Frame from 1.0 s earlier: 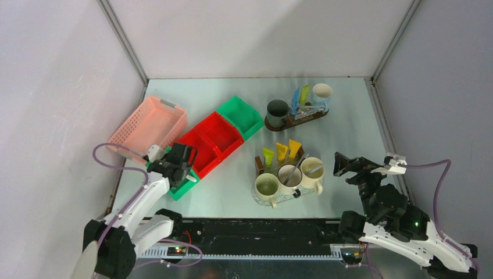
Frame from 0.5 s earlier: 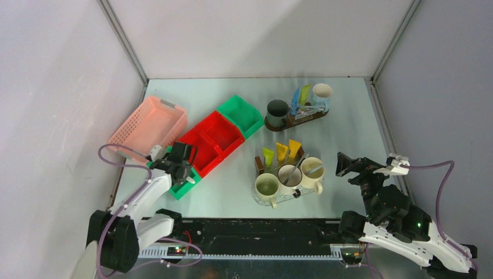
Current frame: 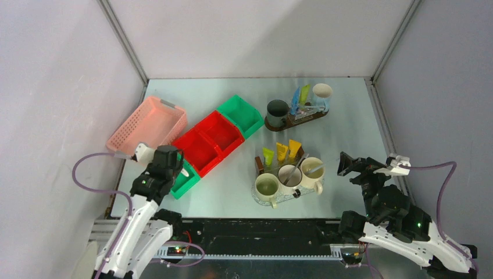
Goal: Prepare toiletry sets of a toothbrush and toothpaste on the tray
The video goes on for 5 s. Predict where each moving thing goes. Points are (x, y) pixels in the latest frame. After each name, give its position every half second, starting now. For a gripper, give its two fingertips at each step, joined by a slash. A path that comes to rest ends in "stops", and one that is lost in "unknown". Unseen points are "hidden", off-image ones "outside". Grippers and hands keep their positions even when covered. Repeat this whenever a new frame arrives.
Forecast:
white toothbrush: (173, 161) (196, 138) (237, 129) (275, 142) (287, 152) (291, 157) (287, 159) (277, 170) (275, 177) (274, 175) (261, 177)
robot's left gripper: (176, 162)/(176, 162) (198, 138)/(198, 138) (241, 135)/(242, 135) (274, 149)/(275, 149) (290, 159)/(290, 160) (291, 161)/(292, 162) (265, 146)/(282, 164) (214, 145)/(236, 149) (197, 148)/(220, 146) (192, 149)/(214, 145) (182, 150)/(205, 145)
robot's right gripper: (343, 152)/(367, 157) (346, 151)/(370, 156) (343, 152)/(367, 155) (313, 153)/(336, 148) (293, 146)/(310, 140) (299, 140)/(300, 139) (293, 142)/(293, 142) (279, 156)/(279, 156) (277, 166)/(277, 165) (277, 171)/(287, 167) (303, 156)/(324, 154)

